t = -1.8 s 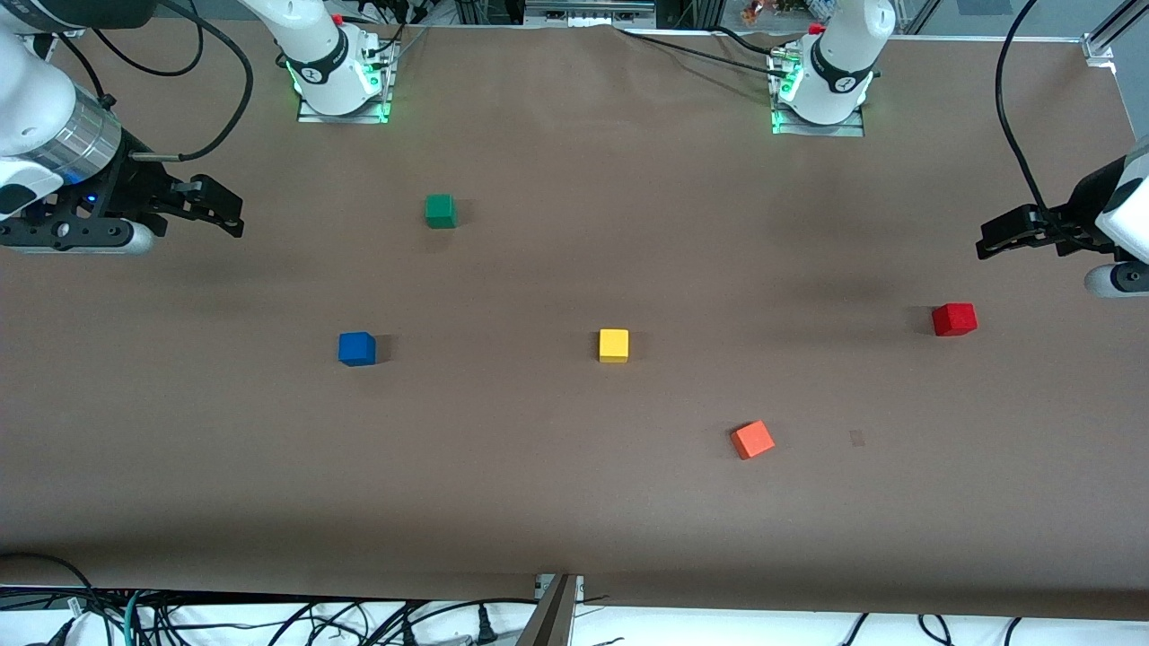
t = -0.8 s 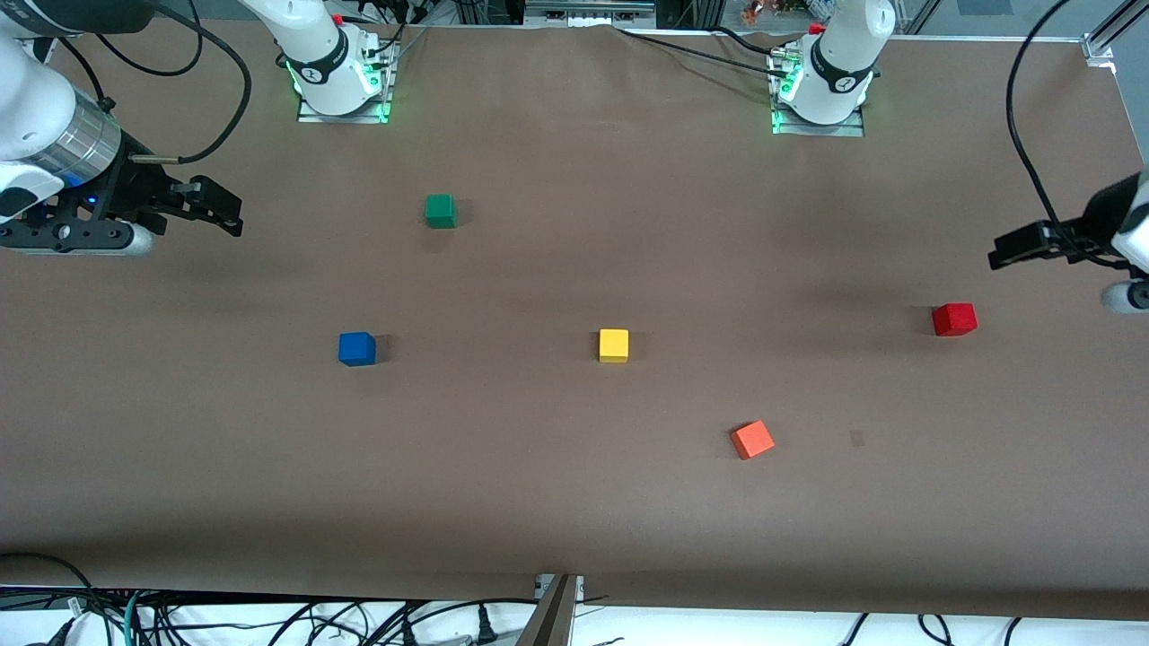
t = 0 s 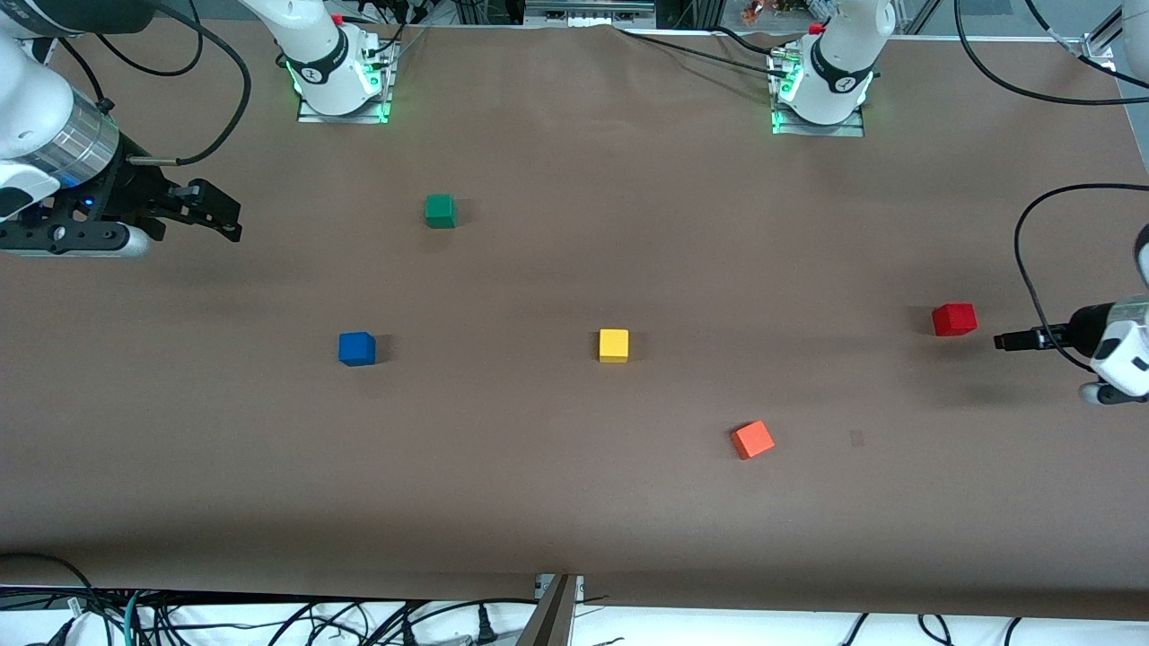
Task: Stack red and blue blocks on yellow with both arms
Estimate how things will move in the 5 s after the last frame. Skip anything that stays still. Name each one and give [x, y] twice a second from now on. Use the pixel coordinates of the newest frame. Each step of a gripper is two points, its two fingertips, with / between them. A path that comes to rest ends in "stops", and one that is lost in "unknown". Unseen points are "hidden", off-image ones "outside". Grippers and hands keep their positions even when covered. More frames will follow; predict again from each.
red block: [953, 319] [953, 319] [953, 319] [953, 319] [953, 321] [877, 335] [794, 351] hidden [634, 346] [625, 343] [615, 339]
robot's left gripper: [999, 342]/[1048, 335] [962, 329]/[1010, 324] [939, 318]/[985, 314] [941, 318]/[987, 316] [947, 319]/[974, 318] [934, 339]/[963, 340] [790, 347]/[823, 351] [654, 341]/[685, 343] [614, 339]/[643, 341] [598, 333]/[627, 335] [600, 333]/[629, 335]
robot's right gripper: [166, 235]/[235, 236] [171, 248]/[240, 249] [179, 257]/[246, 258] [201, 276]/[266, 277] [226, 293]/[289, 292] [251, 309]/[311, 307] [315, 363]/[365, 361] [337, 357]/[382, 357] [336, 356]/[379, 355] stops

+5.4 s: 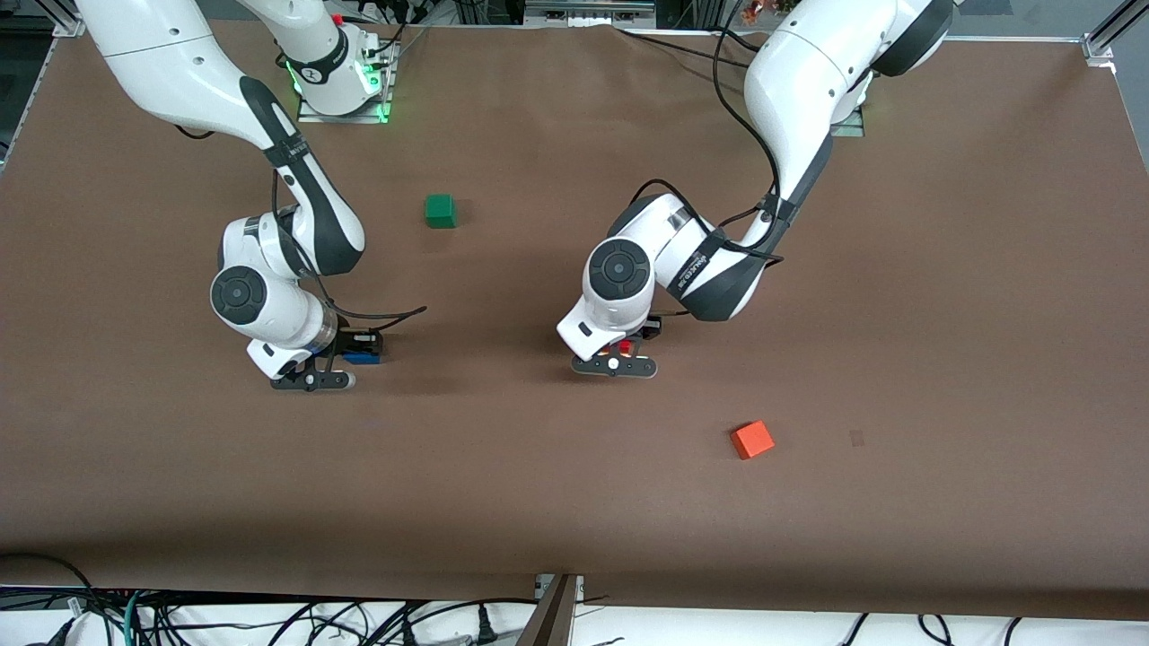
blue block: [361, 348] [361, 348] [363, 341] [422, 323] [506, 305] [589, 299] [612, 301] hidden hidden hidden hidden
robot's left gripper: [600, 334]/[629, 336] [600, 336]/[629, 338] [599, 337]/[628, 339] [606, 350]/[658, 346] [751, 402]/[813, 396] [929, 407]/[998, 399] [999, 316]/[1074, 310] [969, 273]/[1037, 266] stops
robot's right gripper: [344, 352]/[373, 351] [345, 351]/[372, 351] [346, 343]/[374, 342] [384, 330]/[416, 329] [491, 301]/[523, 302] [587, 299]/[618, 300] [601, 312]/[631, 313] [601, 323]/[632, 322] stops

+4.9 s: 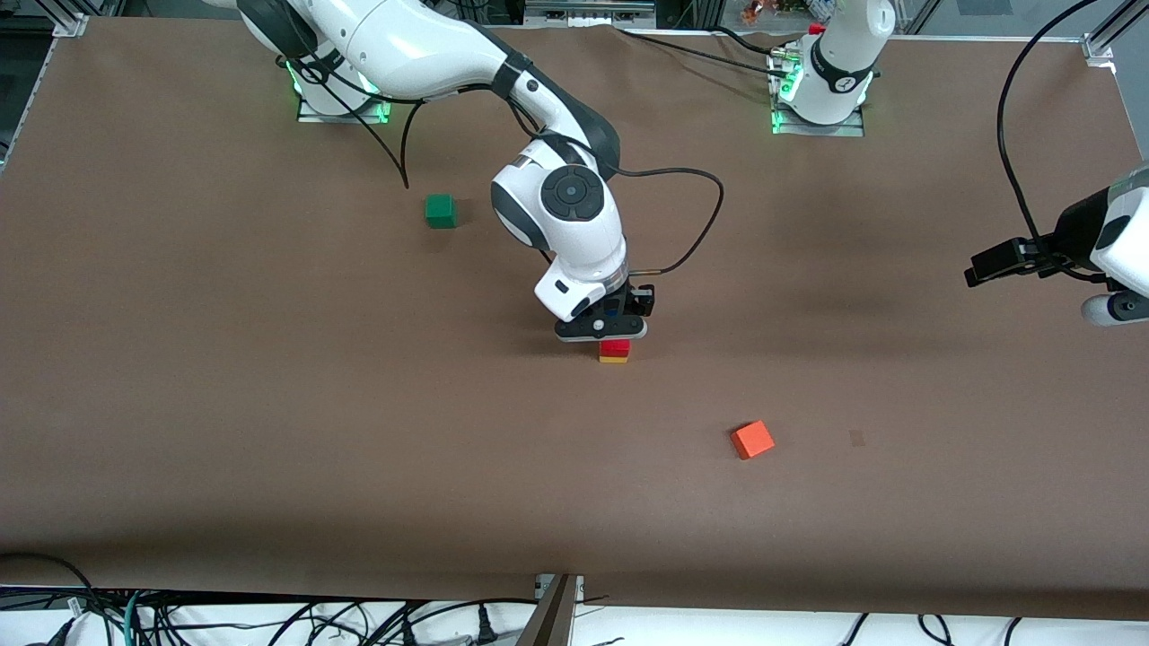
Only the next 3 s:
robot's right gripper: [598, 323]/[633, 322] [591, 324]/[635, 322] [540, 337]/[596, 336] [446, 305]/[509, 307] [333, 229]/[402, 232] [220, 193]/[287, 192] [183, 221]/[252, 215]

